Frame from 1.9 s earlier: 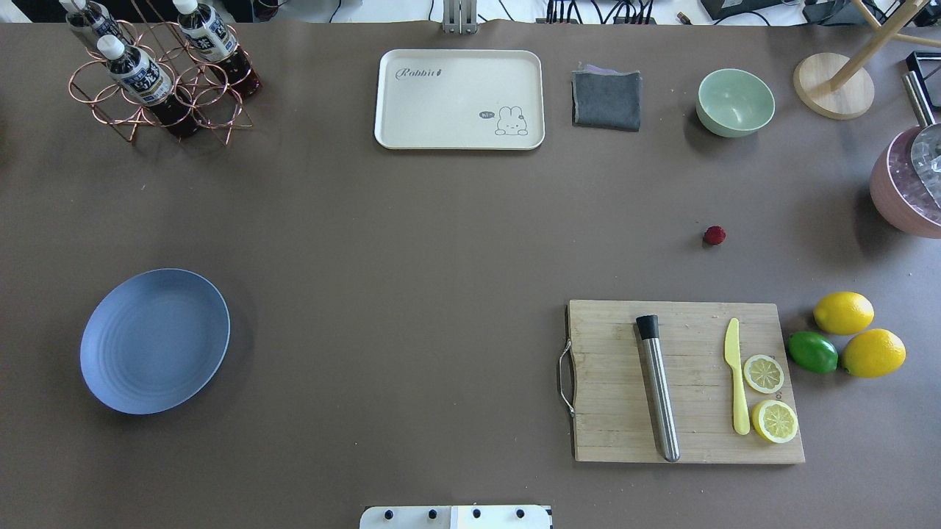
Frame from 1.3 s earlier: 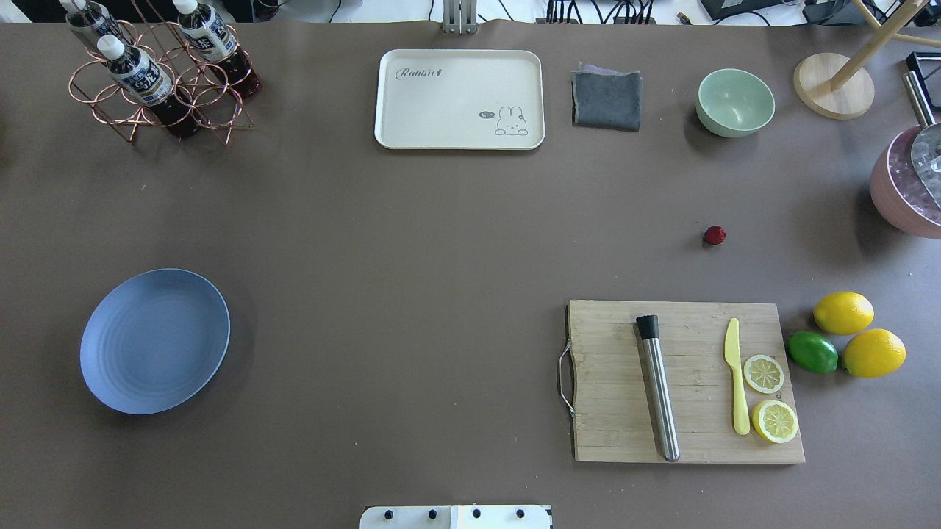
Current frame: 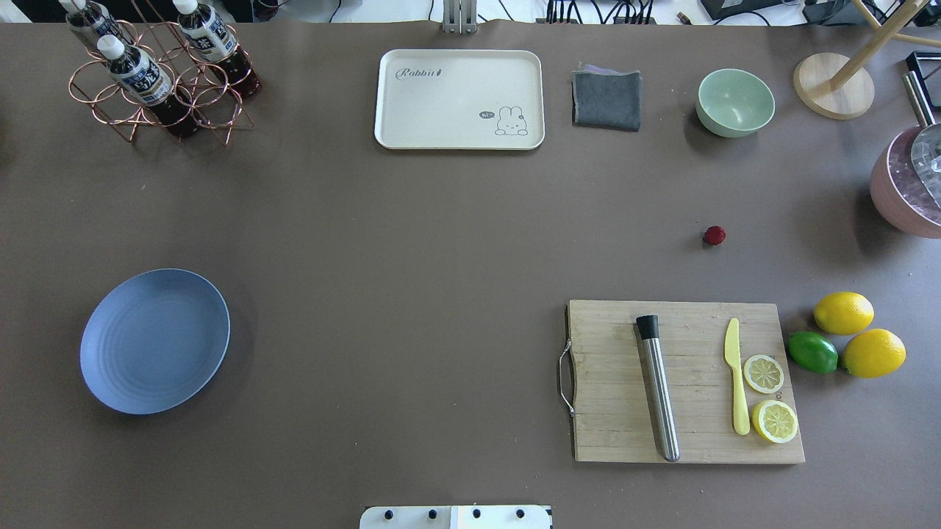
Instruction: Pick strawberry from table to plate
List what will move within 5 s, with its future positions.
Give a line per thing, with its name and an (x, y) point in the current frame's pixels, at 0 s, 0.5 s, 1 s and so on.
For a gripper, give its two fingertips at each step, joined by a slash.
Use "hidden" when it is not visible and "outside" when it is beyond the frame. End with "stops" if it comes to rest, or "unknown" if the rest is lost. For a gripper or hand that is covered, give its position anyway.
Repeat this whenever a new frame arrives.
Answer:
blue plate: (154, 341) (154, 341) (154, 341) (154, 341) (154, 341) (154, 341) (159, 338) (190, 318) (273, 260) (374, 243) (455, 251)
robot's left gripper: outside outside outside (37, 208)/(79, 216) (92, 264)/(129, 271) (98, 291)/(125, 299) (118, 304)/(130, 308) (136, 300)/(137, 301) (219, 248)/(221, 248) (325, 231)/(327, 231) (392, 250)/(394, 249)
robot's right gripper: outside outside outside (937, 180)/outside (918, 186)/outside stops

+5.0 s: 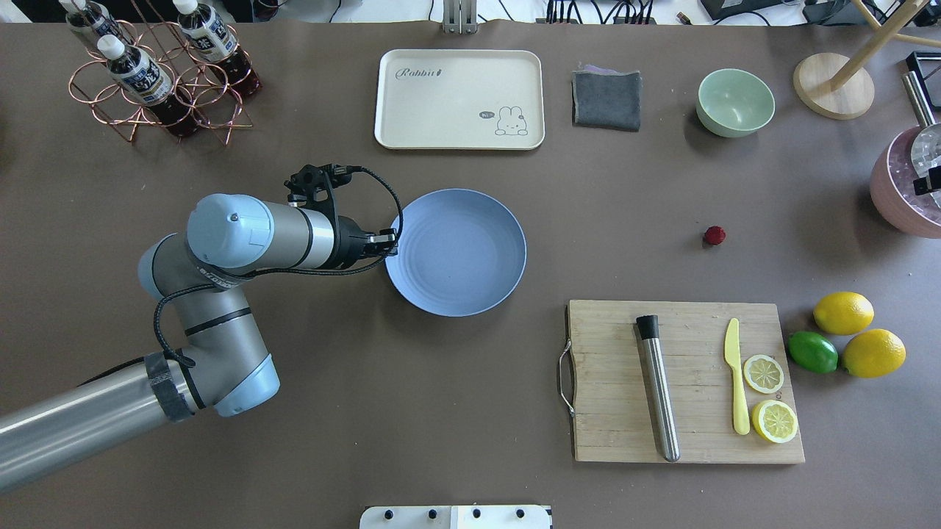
red strawberry: (715, 235) (715, 235) (715, 235) (715, 235) (715, 235) (715, 235) (715, 235) (715, 235) (715, 235) (704, 229) (687, 220)
robot's left gripper: (392, 250)/(394, 249) (395, 243)/(398, 242) (366, 232)/(400, 226) (252, 191)/(300, 189) (41, 133)/(95, 145) outside outside outside stops
robot's right gripper: (918, 188)/outside (918, 188)/outside (913, 187)/outside (836, 182)/(895, 183) (734, 193)/(790, 198) (703, 200)/(757, 205) (695, 221)/(749, 224) (687, 234)/(738, 235) (686, 231)/(725, 231) (691, 232)/(727, 233) (691, 229)/(711, 229)

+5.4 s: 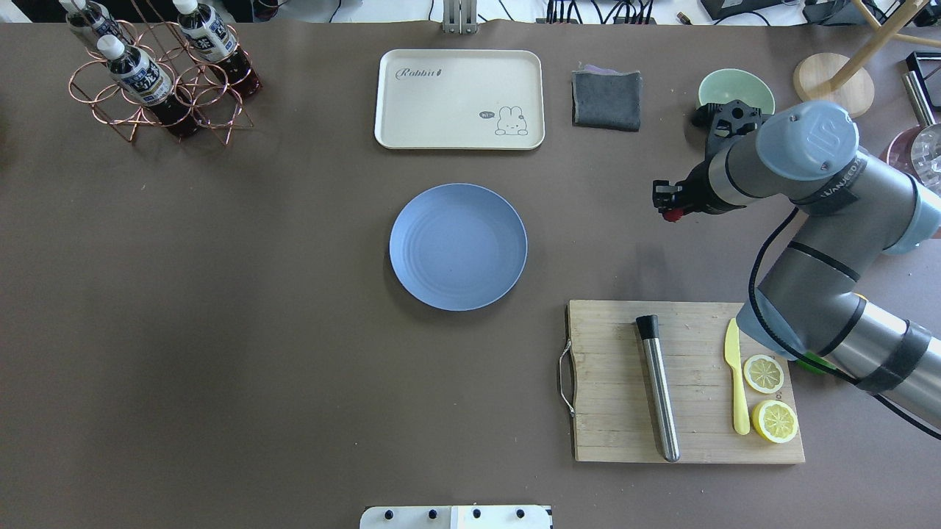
red strawberry: (672, 212) (559, 202) hidden hidden hidden hidden hidden (463, 257) stops
robot's right gripper: (658, 207)/(677, 209) (545, 192)/(564, 199) (475, 227)/(493, 234) (461, 249)/(478, 256) (451, 249)/(468, 257) (446, 245)/(464, 252) (447, 245)/(465, 252) (436, 232)/(479, 250) (478, 176)/(531, 196) (655, 126)/(717, 132) (835, 110)/(906, 98)

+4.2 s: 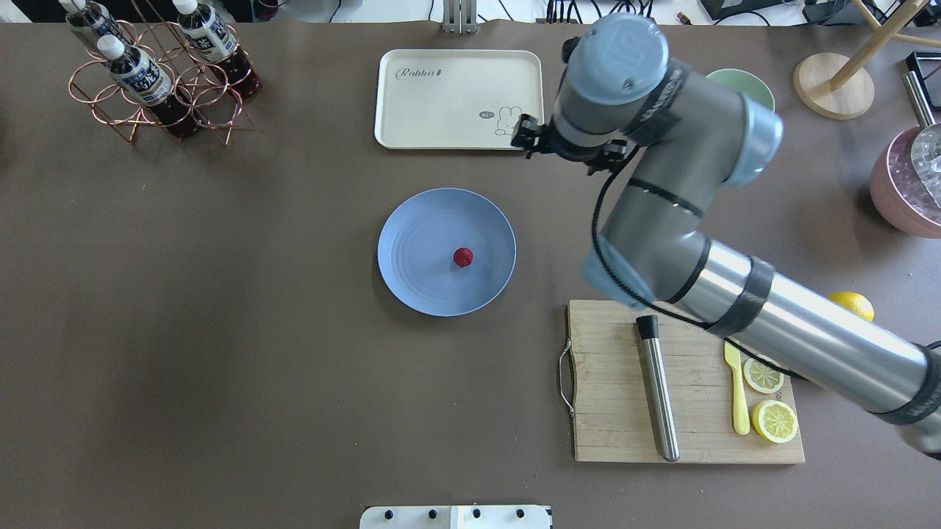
robot's right gripper: (526, 154)/(582, 170) (727, 115)/(793, 114) (896, 118)/outside outside outside outside outside outside stops

